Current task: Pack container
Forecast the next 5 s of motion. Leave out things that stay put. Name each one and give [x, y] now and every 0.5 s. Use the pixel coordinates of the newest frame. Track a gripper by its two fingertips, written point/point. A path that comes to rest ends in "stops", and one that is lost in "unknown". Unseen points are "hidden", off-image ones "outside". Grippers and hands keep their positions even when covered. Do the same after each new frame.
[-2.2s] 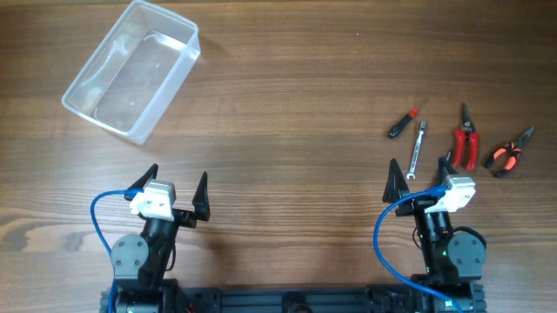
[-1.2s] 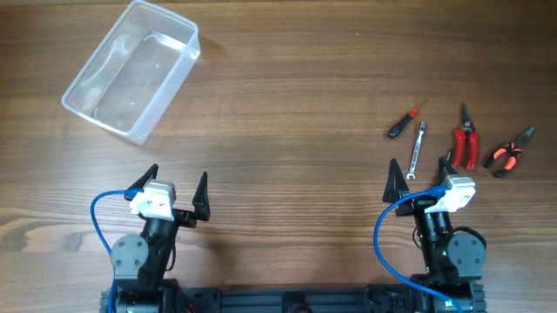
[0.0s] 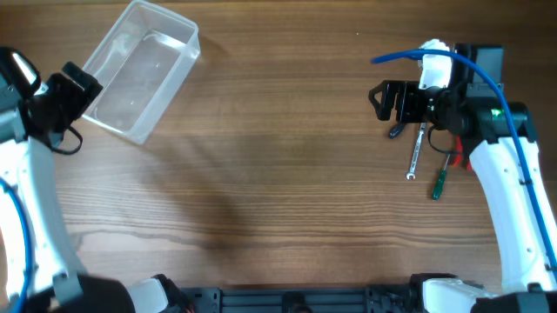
clear plastic container: [131, 71] [131, 71] [131, 71] [172, 68] [265, 65] [288, 97] [275, 96] stops
robot's left gripper: [64, 117]/[94, 81] [84, 133]/[102, 105] [109, 132]/[123, 114] [116, 125]/[116, 124] [197, 96]/[197, 96] [216, 118]/[216, 118] [190, 112]/[230, 106] [107, 119]/[154, 96] stops
robot's right gripper: [371, 95]/[411, 95] [370, 109]/[410, 110] [370, 113]/[410, 114] [370, 115]/[410, 117] [411, 107]/[459, 120] [411, 120]/[459, 136] [411, 120]/[459, 136] [494, 94]/[532, 135] [527, 141]/outside [503, 154]/[533, 184] [505, 153]/[534, 183]

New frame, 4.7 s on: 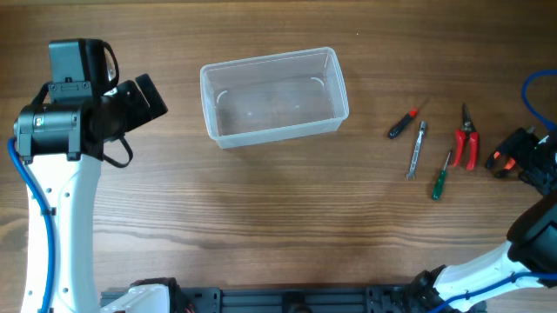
orange and black pliers: [509, 154] [508, 154] [515, 155] [518, 132] [443, 77] [328, 59] [284, 82] [278, 102] [285, 111] [290, 118] [292, 120]
robot's right gripper: [504, 151]/[535, 181] [504, 158]/[533, 188] [518, 173]/[522, 178] [520, 170]/[522, 172] [462, 78]/[465, 78] [335, 50]/[337, 48] [303, 76]/[304, 74] [294, 108]/[296, 102] [303, 120]/[303, 119] [312, 137]/[312, 137] [312, 107]/[314, 105]

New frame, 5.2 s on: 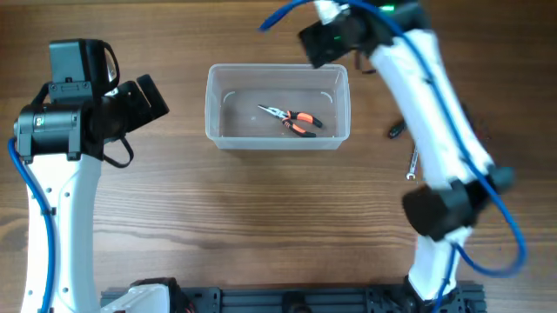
red-handled snips: [466, 139] [466, 139] [466, 139] [466, 139] [466, 139] [474, 141] [476, 125] [402, 117] [314, 118] [279, 118] [279, 118]
robot's right gripper: [313, 44]/[357, 22] [512, 81]/outside [478, 126]/[519, 142] [471, 142]/[509, 159] [470, 147]/[507, 163] [481, 154]/[490, 159] [474, 152]/[477, 153] [339, 71]/[341, 68] [297, 109]/[297, 106] [292, 84]/[319, 53] [406, 60]/[440, 87]

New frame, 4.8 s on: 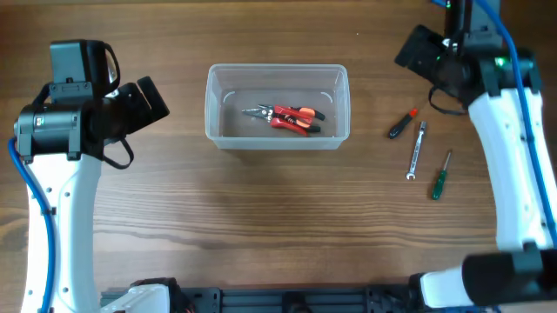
black and red screwdriver: [406, 120] [406, 120] [406, 120] [405, 119] [403, 118] [390, 87] hidden [286, 113] stops
robot's right gripper: [408, 50]/[449, 76] [382, 87]/[414, 111] [384, 102]/[412, 127] [386, 116]/[406, 133] [394, 123]/[398, 127] [395, 111]/[400, 114] [313, 73]/[315, 66] [290, 121]/[290, 112] [332, 62]/[356, 42] [427, 121]/[458, 134] [410, 136]/[441, 150]

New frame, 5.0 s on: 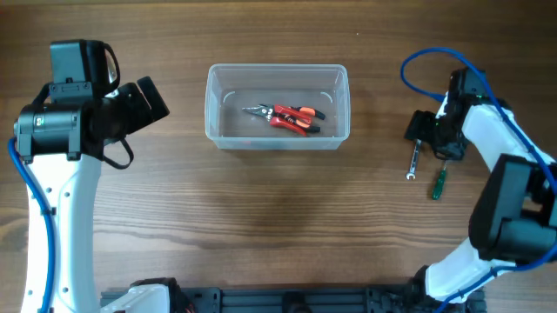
silver wrench: [417, 150] [417, 150] [421, 151] [420, 151] [417, 149] [410, 129] [401, 99] [377, 76] [307, 97] [272, 116] [268, 130]
robot's right gripper: [410, 136]/[441, 150] [415, 135]/[435, 144] [423, 137]/[428, 139] [422, 135]/[426, 137] [420, 127]/[424, 129] [420, 121]/[425, 122] [409, 111]/[414, 111] [370, 58]/[375, 55] [283, 68]/[286, 63] [264, 113]/[265, 108] [266, 118]/[280, 85]

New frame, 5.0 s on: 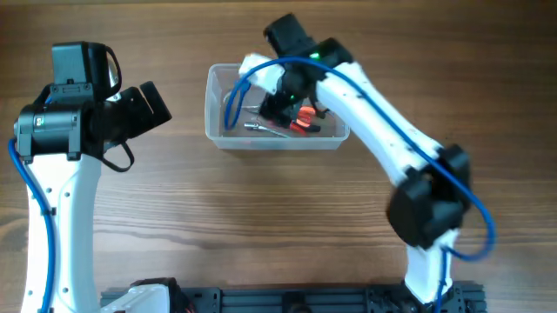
green screwdriver: hidden [441, 177] [441, 177] [441, 177] [441, 177] [441, 175] [430, 120] hidden [276, 115] [271, 123] [269, 126]
robot's left gripper: [113, 130]/[160, 107] [113, 130]/[160, 107] [113, 130]/[160, 107] [113, 130]/[160, 108] [113, 131]/[160, 108] [113, 131]/[160, 108] [113, 131]/[160, 109] [113, 131]/[160, 109] [113, 131]/[160, 109] [113, 119]/[160, 97] [135, 44]/[186, 35]
robot's right gripper: [266, 118]/[280, 85] [472, 96]/[521, 123] [431, 146]/[466, 171] [421, 160]/[453, 183] [430, 171]/[448, 184] [436, 178]/[442, 182] [442, 136]/[446, 138] [309, 54]/[312, 49] [270, 117]/[272, 107] [277, 50]/[309, 15] outside

